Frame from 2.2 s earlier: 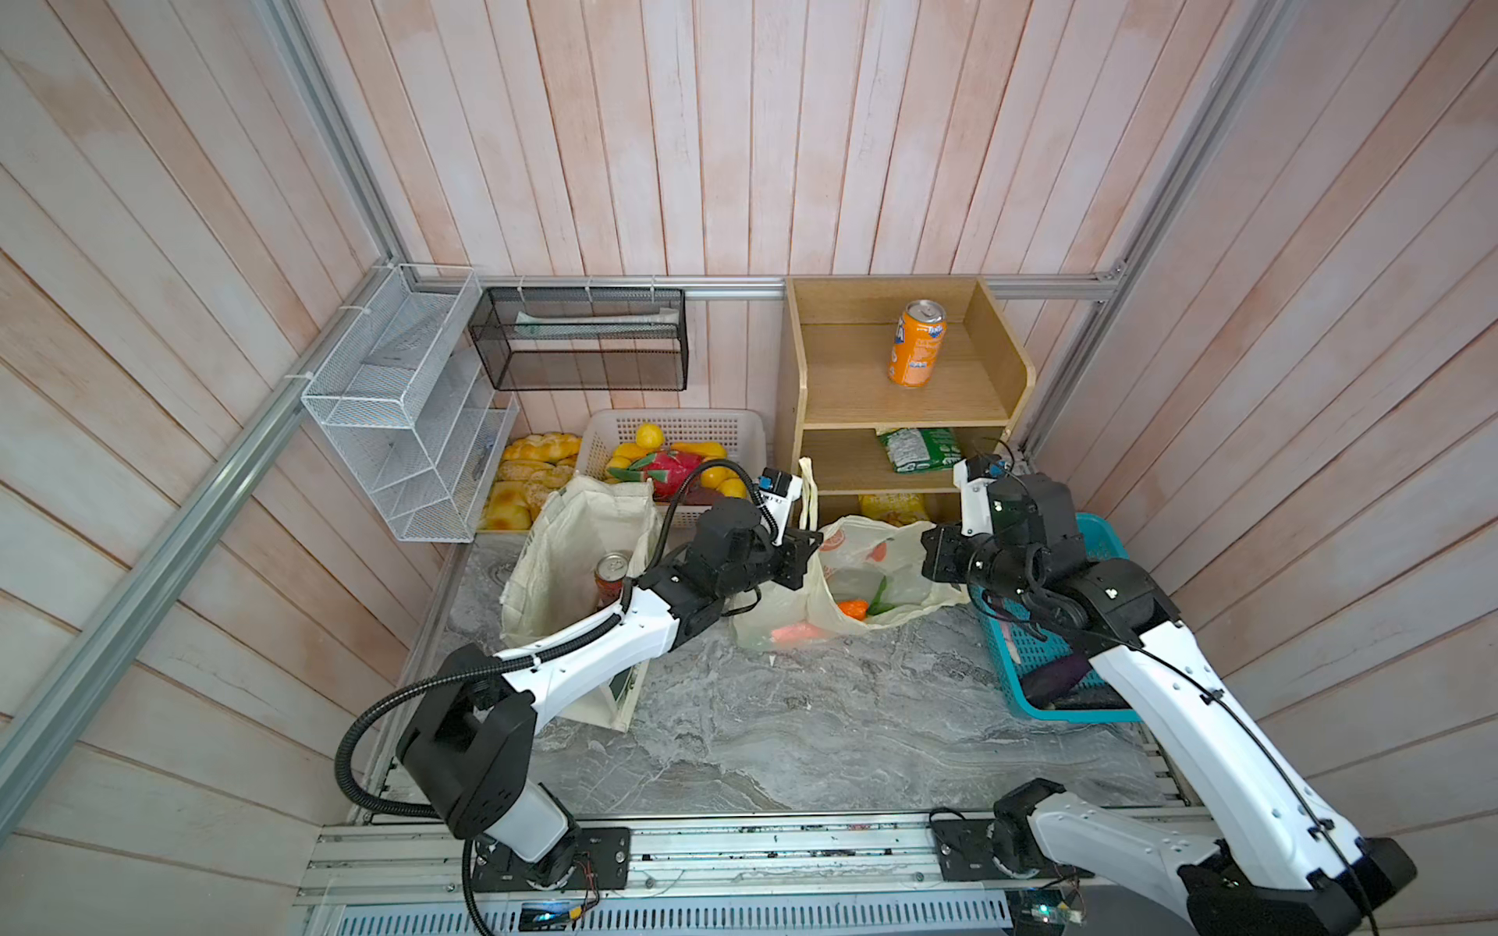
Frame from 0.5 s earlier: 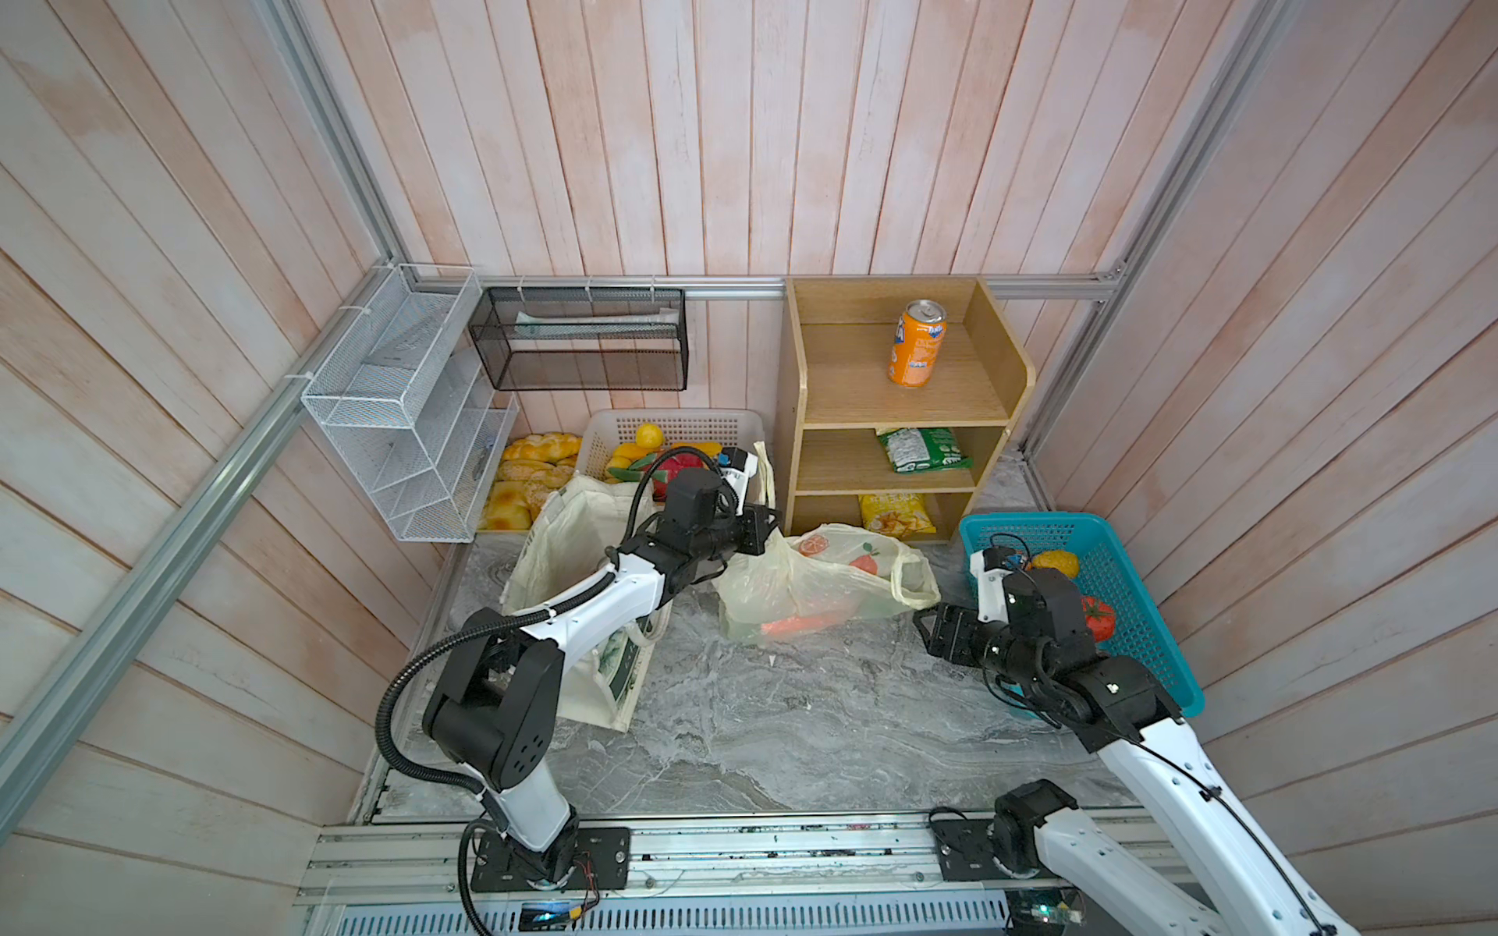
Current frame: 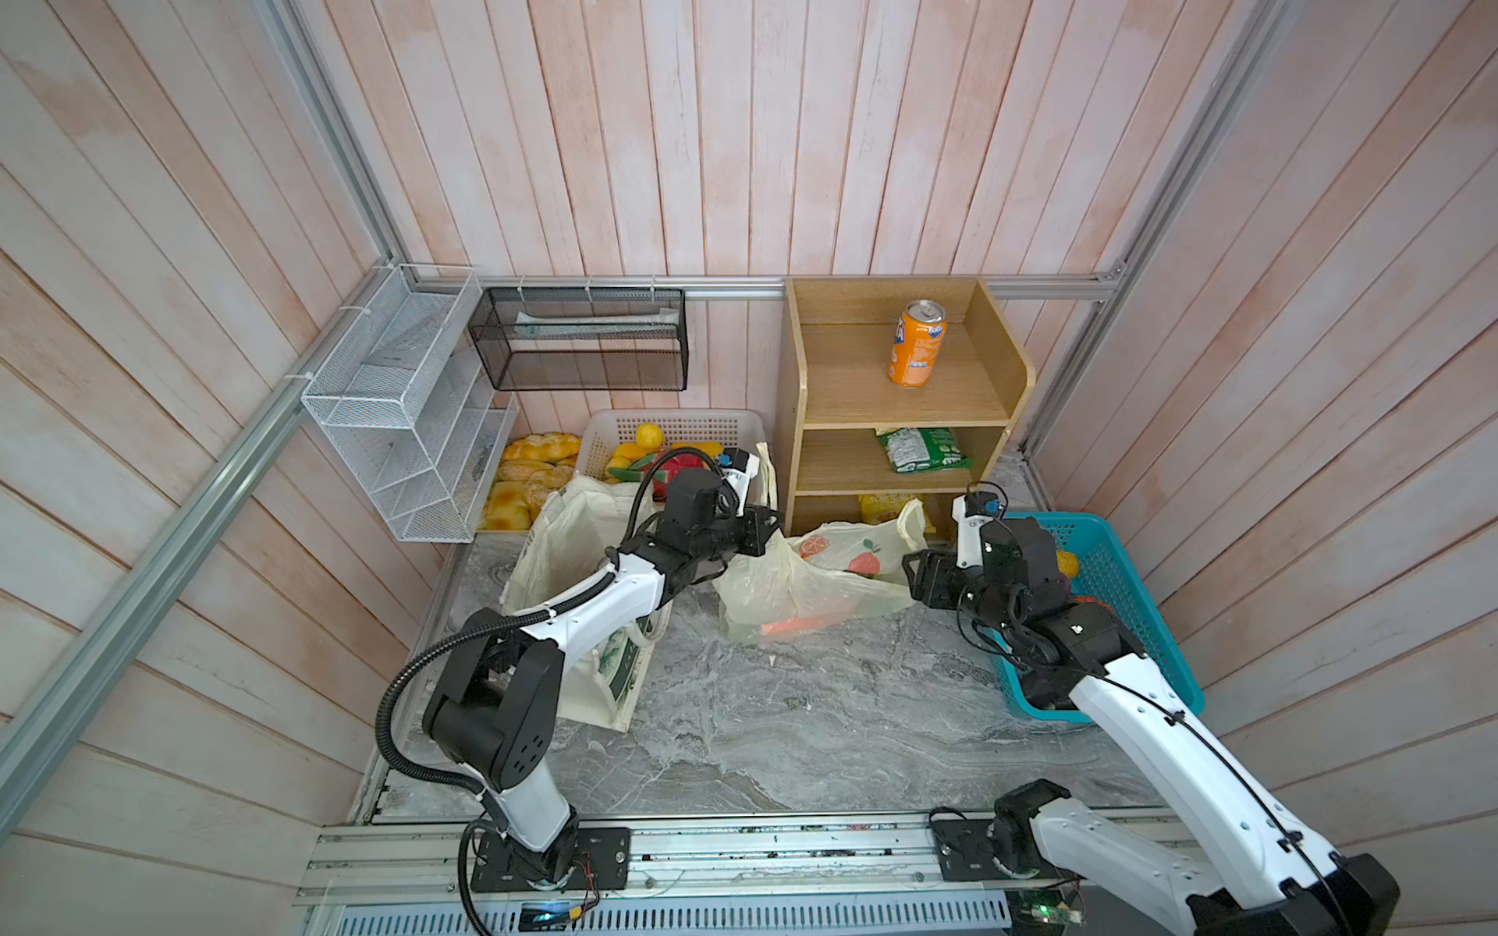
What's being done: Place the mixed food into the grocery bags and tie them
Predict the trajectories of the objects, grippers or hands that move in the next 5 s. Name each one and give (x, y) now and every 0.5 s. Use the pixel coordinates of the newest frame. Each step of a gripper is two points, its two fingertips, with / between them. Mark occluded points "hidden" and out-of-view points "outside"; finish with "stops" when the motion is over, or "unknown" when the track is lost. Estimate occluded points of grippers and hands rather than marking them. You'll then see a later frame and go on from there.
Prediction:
cream plastic grocery bag: (817, 578) (819, 576) (839, 587) (841, 592) (846, 590) (849, 589) (853, 589) (857, 592) (859, 579) (858, 592) (843, 599)
robot's left gripper: (782, 518)/(782, 518) (785, 522)/(785, 522) (778, 511)/(778, 511) (776, 524)/(776, 524) (812, 534)/(812, 534) (816, 538)/(816, 538) (816, 537)/(816, 537) (822, 534)/(822, 534) (861, 534)/(861, 534) (840, 532)/(840, 532) (816, 518)/(816, 518)
robot's right gripper: (905, 559)/(943, 563) (922, 530)/(922, 530) (974, 523)/(974, 523) (961, 552)/(962, 552) (954, 560)/(955, 560) (964, 541)/(974, 542) (980, 517)/(980, 517) (949, 522)/(949, 522) (886, 541)/(887, 541) (917, 539)/(938, 535) (934, 525)/(978, 520)

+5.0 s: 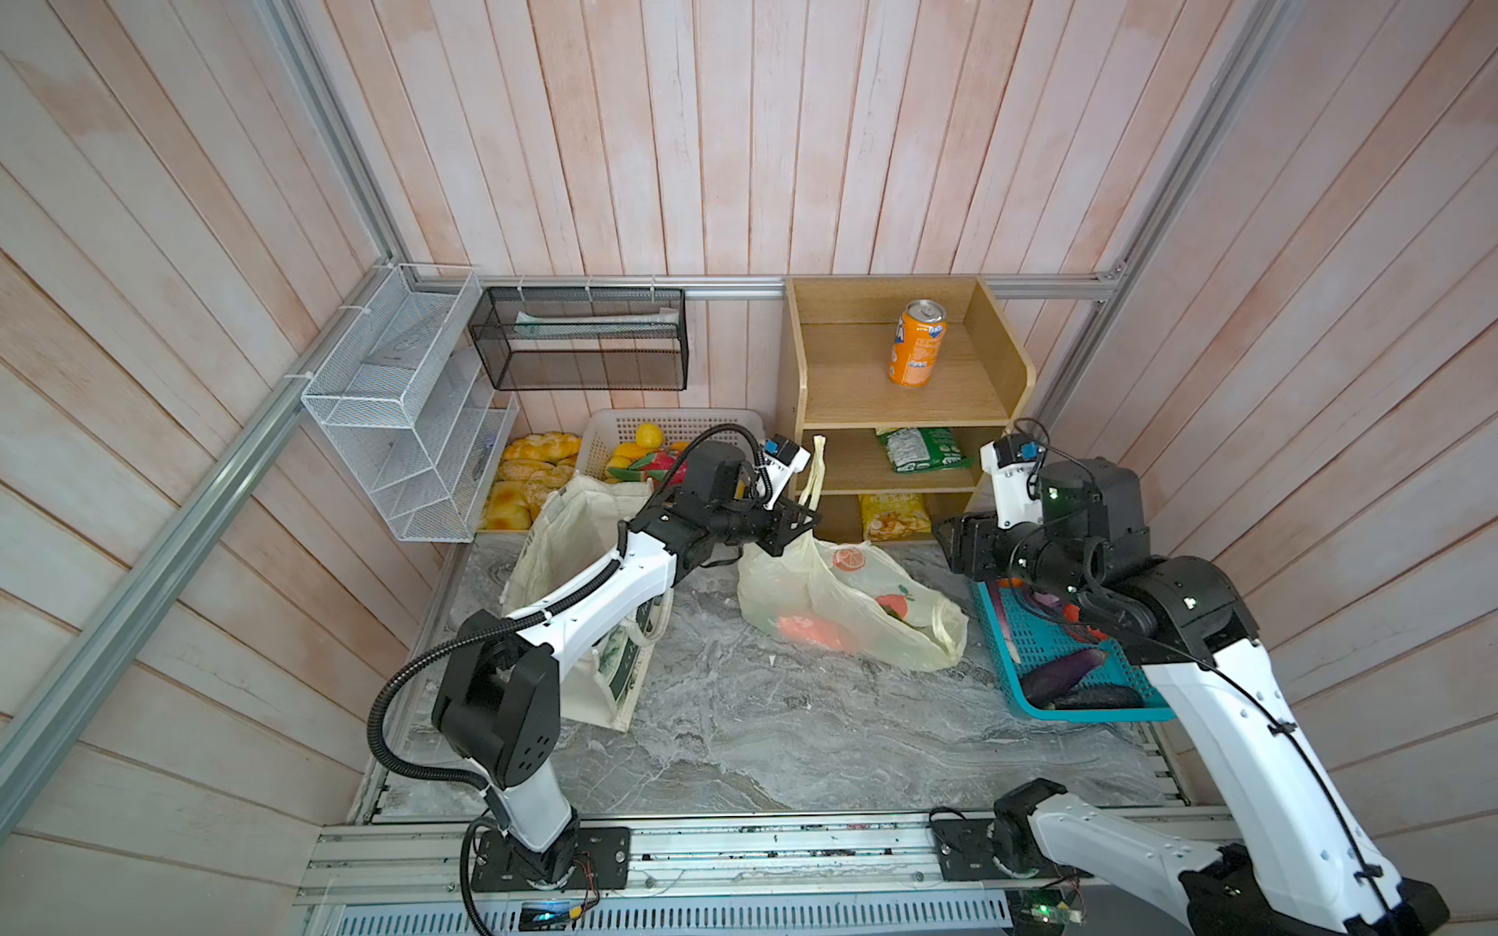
cream plastic grocery bag: (845, 599) (817, 594) (815, 594) (812, 592) (819, 594) (838, 590) (840, 590) (847, 598) stops
robot's left gripper: (819, 519)/(819, 519) (794, 517)/(794, 517) (794, 518)/(794, 518) (794, 515)/(794, 515) (797, 514)/(797, 514) (819, 522)/(819, 522) (835, 542)/(835, 542) (850, 562)/(850, 562) (860, 566)/(861, 568) stops
robot's right gripper: (933, 526)/(976, 521) (924, 548)/(969, 538) (897, 621)/(934, 609) (872, 656)/(895, 643) (898, 572)/(898, 572) (872, 547)/(873, 546) (856, 543)/(857, 542) (850, 538)/(850, 538) (845, 539)/(846, 539) stops

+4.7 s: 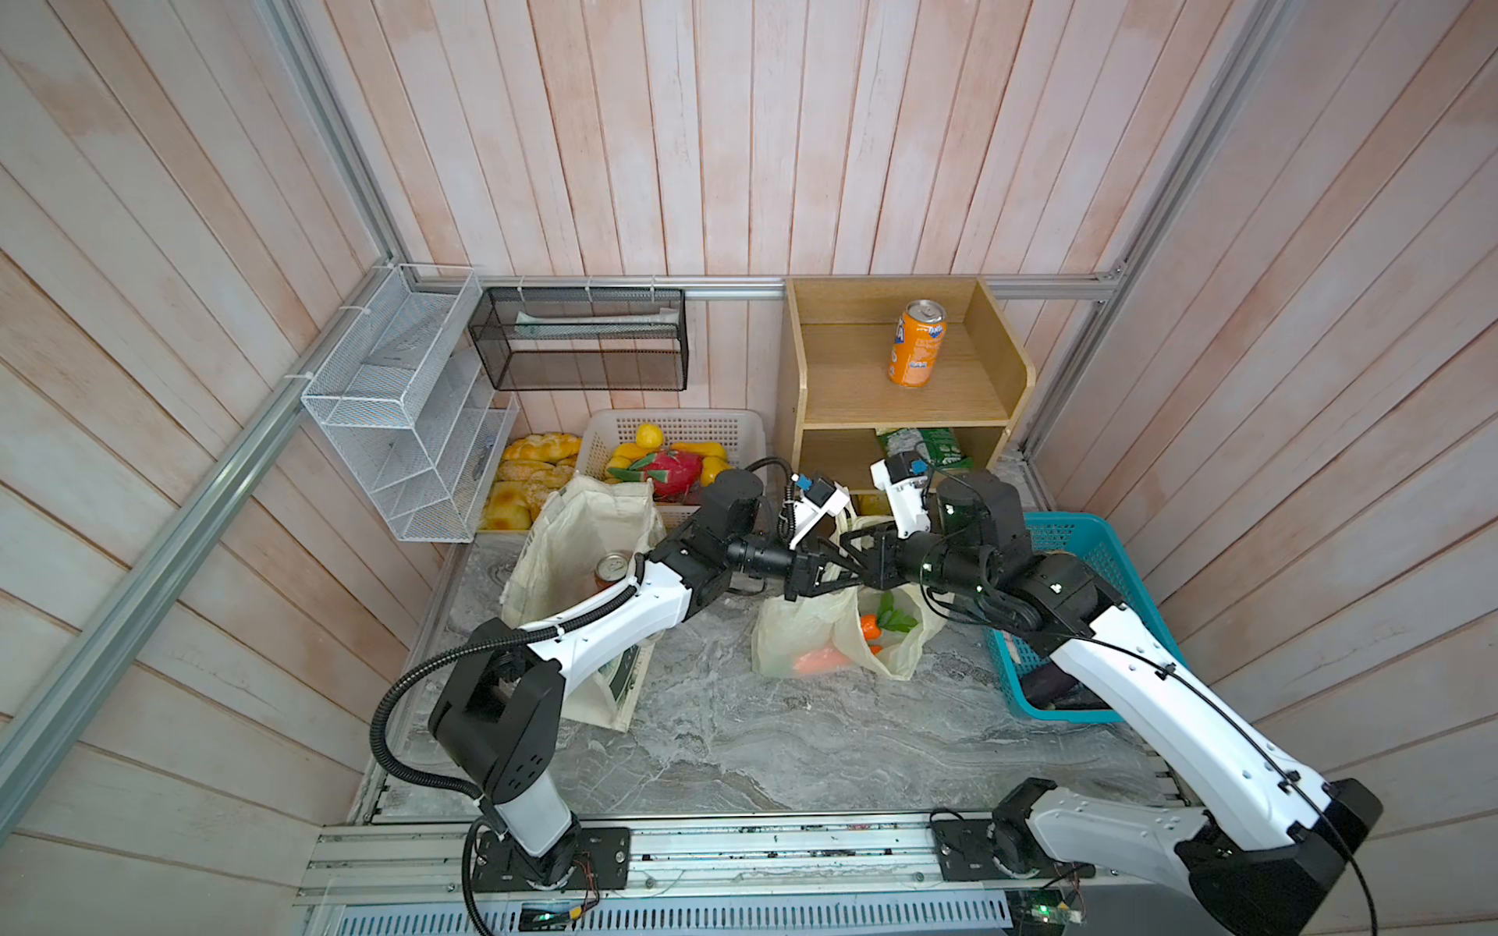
cream plastic grocery bag: (845, 606) (843, 604) (833, 595) (823, 586) (819, 584) (814, 581) (810, 580) (829, 584) (842, 595) (835, 600) (829, 602)
robot's left gripper: (867, 573)/(869, 578) (871, 566)/(871, 566) (857, 554)/(857, 554) (843, 543)/(843, 543) (846, 547)/(846, 547) (849, 550)/(849, 550) (850, 549)/(850, 549) (839, 543)/(839, 543) (812, 523)/(813, 523) (822, 536)/(822, 536) (828, 547)/(828, 547)
robot's right gripper: (841, 540)/(841, 540) (839, 536)/(839, 536) (873, 530)/(906, 523) (887, 589)/(940, 569) (866, 555)/(920, 534) (841, 519)/(891, 488) (839, 507)/(863, 488) (878, 528)/(879, 528) (914, 541)/(915, 541) (891, 558)/(891, 557) (870, 565)/(870, 565)

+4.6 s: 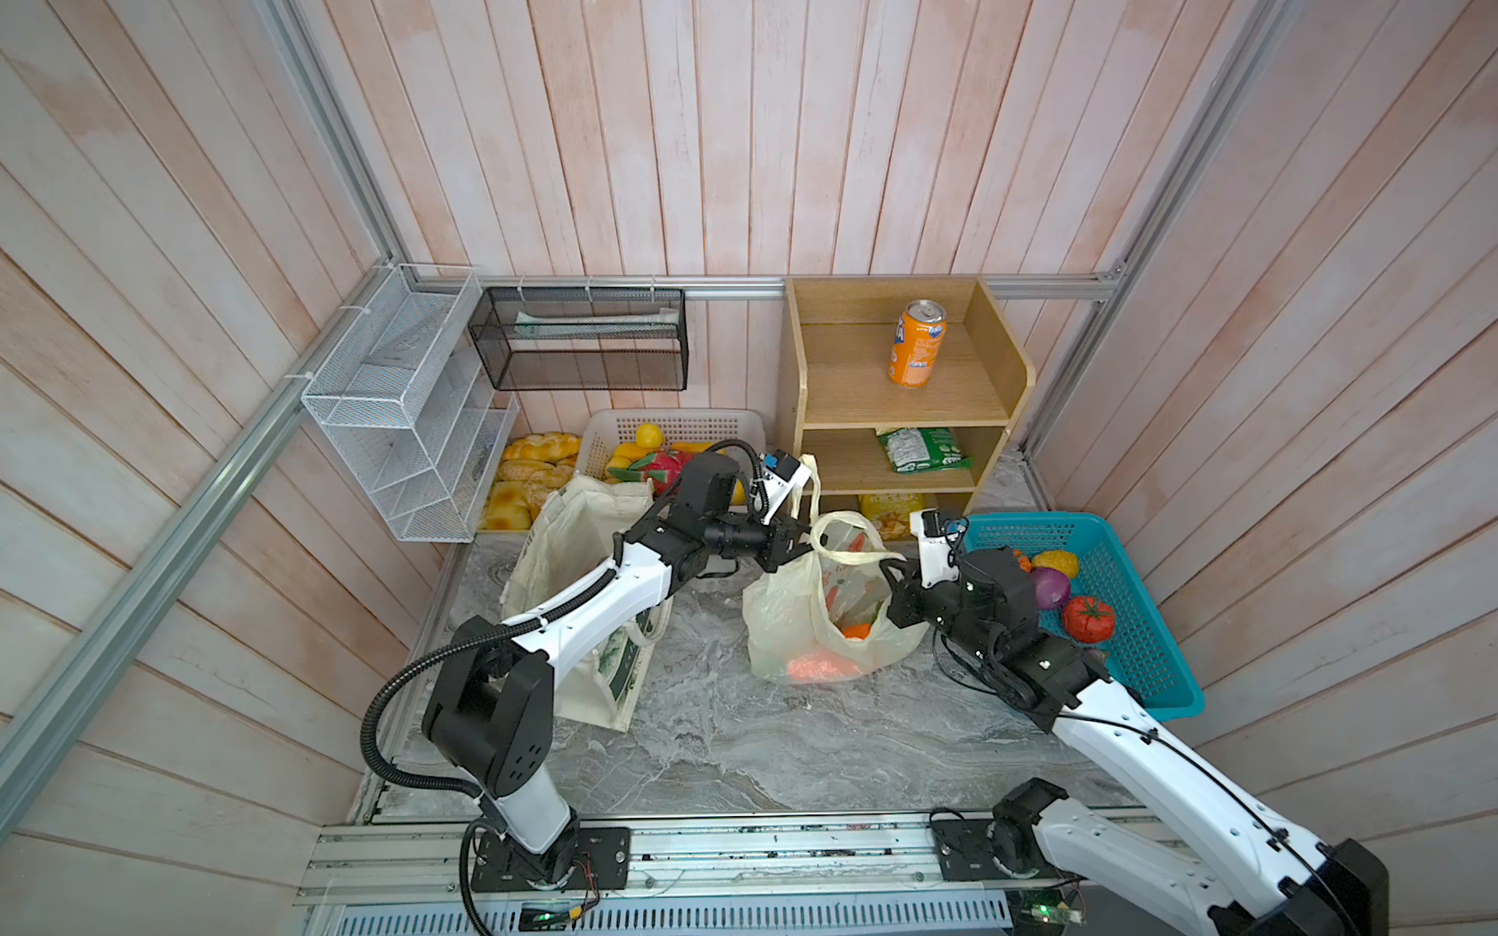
robot's left gripper: (826, 541)/(826, 541) (829, 548)/(829, 548) (831, 563)/(831, 563) (831, 565)/(833, 571) (833, 567)/(835, 573) (838, 558)/(840, 565) (836, 553)/(840, 561) (836, 548)/(842, 557) (830, 540)/(838, 549) (826, 536)/(834, 543) (824, 542)/(824, 542)
robot's right gripper: (881, 562)/(882, 561) (870, 565)/(870, 565) (868, 557)/(869, 557) (868, 551)/(869, 551) (872, 546)/(872, 546) (860, 553)/(860, 553) (861, 561)/(861, 561) (855, 566)/(856, 566) (856, 570)/(856, 570) (852, 577)/(853, 577) (833, 579)/(881, 561)

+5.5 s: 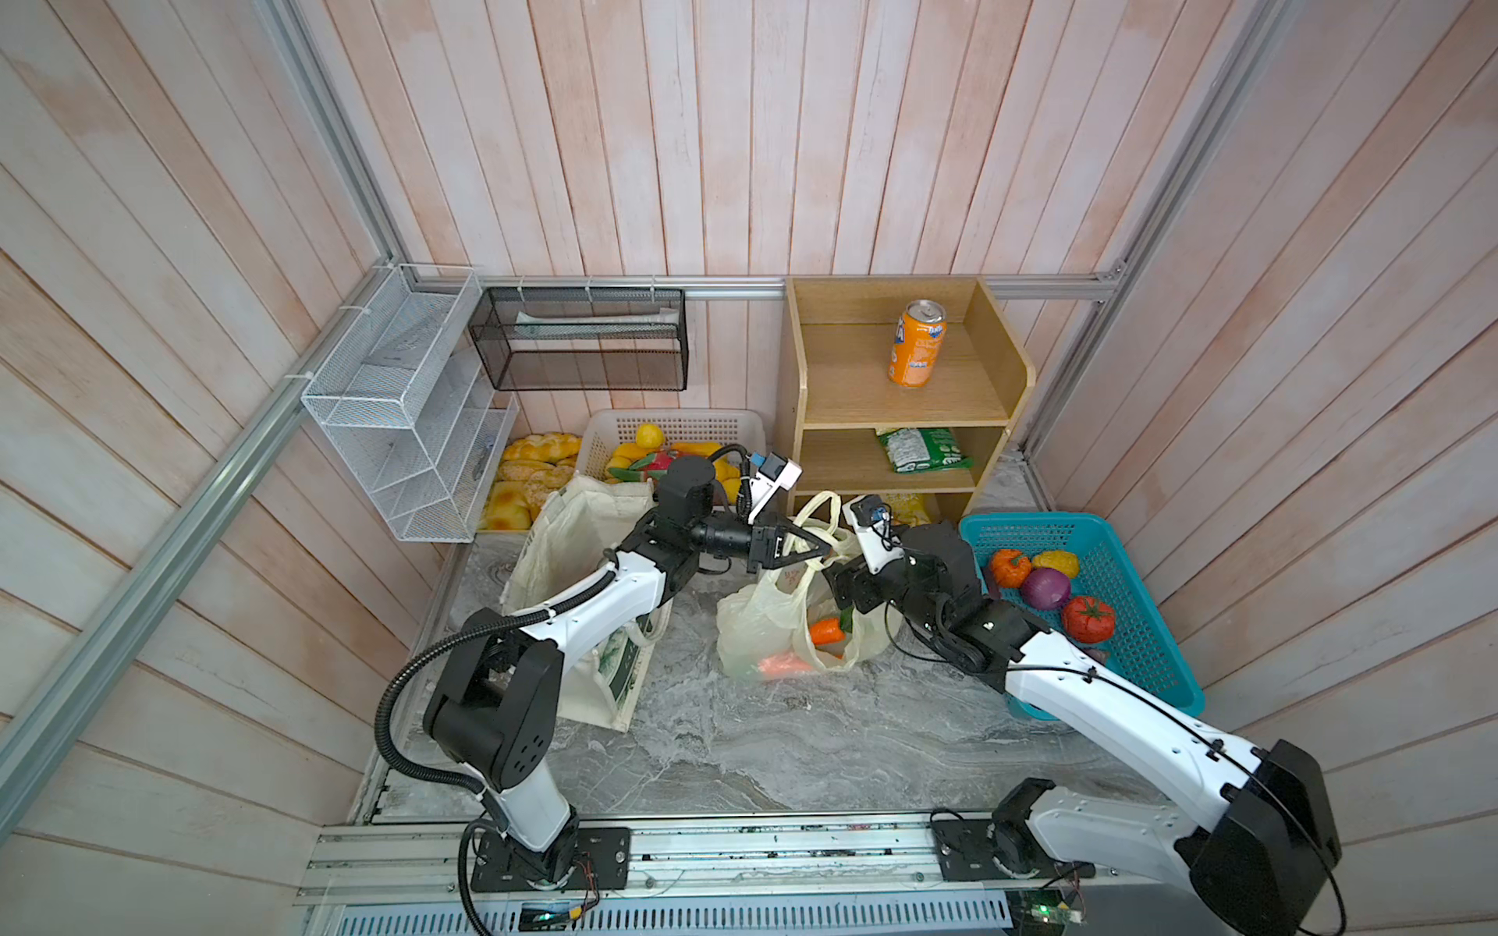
robot's left gripper: (829, 549)/(829, 549) (830, 547)/(831, 548) (803, 524)/(813, 534) (753, 526)/(774, 540) (751, 567)/(780, 580) (756, 589)/(796, 610) (761, 593)/(815, 631) (763, 591)/(819, 631) (770, 584)/(800, 604) (788, 553)/(788, 553) (834, 566)/(834, 566)
robot's right gripper: (819, 561)/(864, 532) (826, 551)/(827, 550) (845, 554)/(846, 553) (844, 557)/(845, 556) (843, 558)/(844, 558) (843, 559)/(844, 559) (843, 560)/(843, 559) (843, 560)/(844, 559) (844, 561)/(844, 561) (859, 553)/(860, 553) (842, 565)/(843, 564)

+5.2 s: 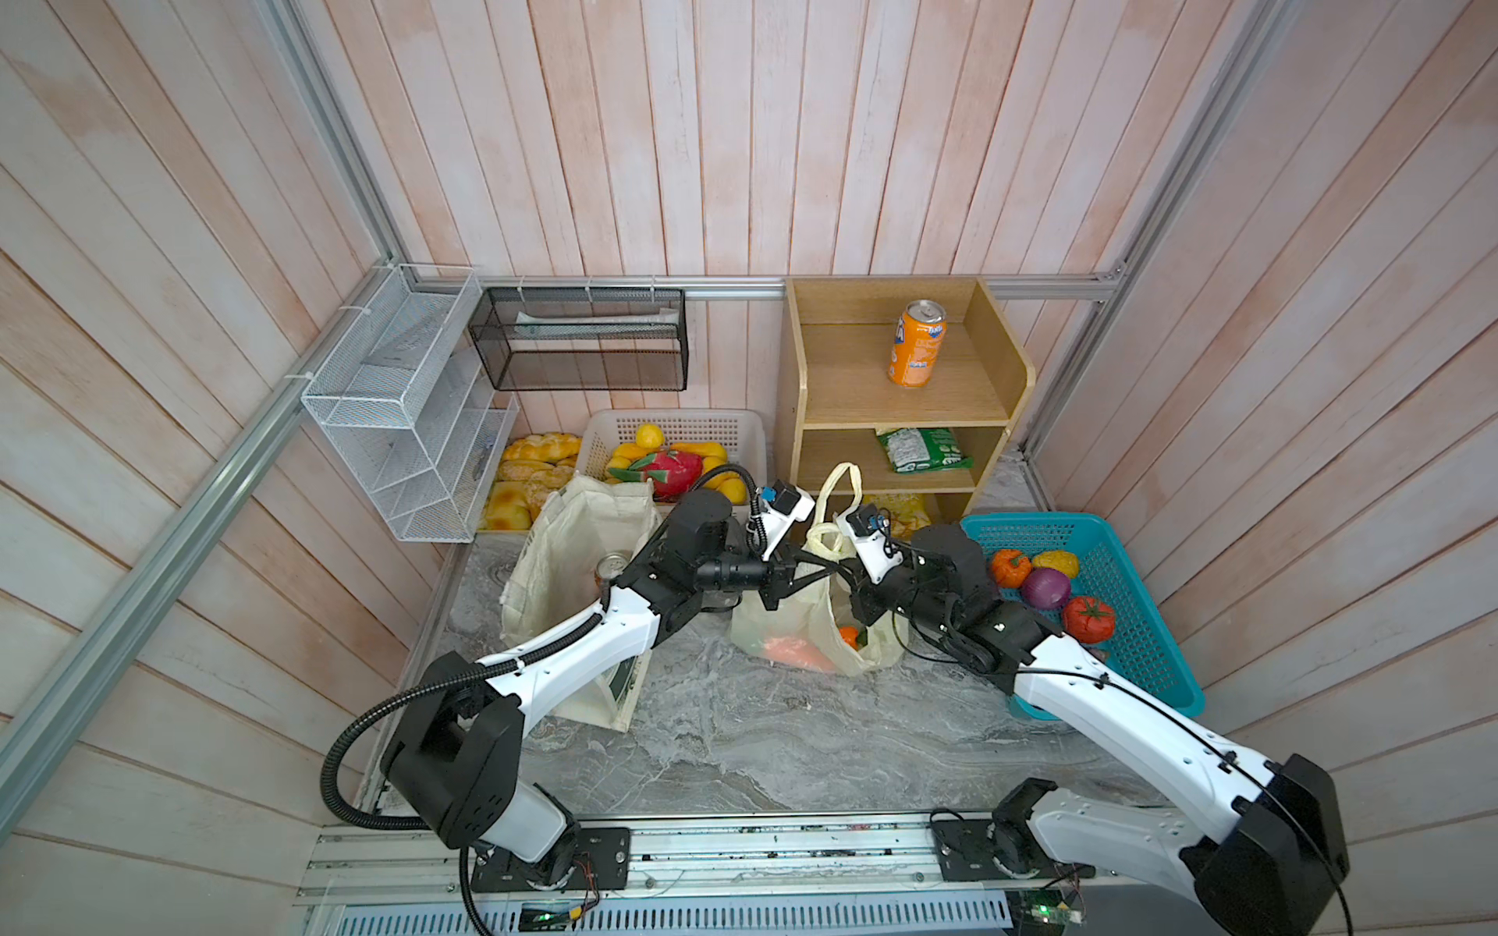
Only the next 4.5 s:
robot's left gripper: (835, 567)/(835, 567) (827, 568)/(833, 579) (827, 569)/(832, 579) (828, 567)/(828, 567) (829, 567)/(829, 567) (831, 568)/(831, 568) (820, 548)/(820, 548) (818, 551)/(818, 551) (811, 552)/(813, 554) (805, 562)/(812, 570)
robot's right gripper: (831, 562)/(831, 561) (827, 564)/(827, 564) (815, 574)/(815, 574) (823, 584)/(851, 560) (831, 504)/(863, 479) (813, 483)/(814, 482) (859, 526)/(859, 526) (832, 579)/(832, 579) stops

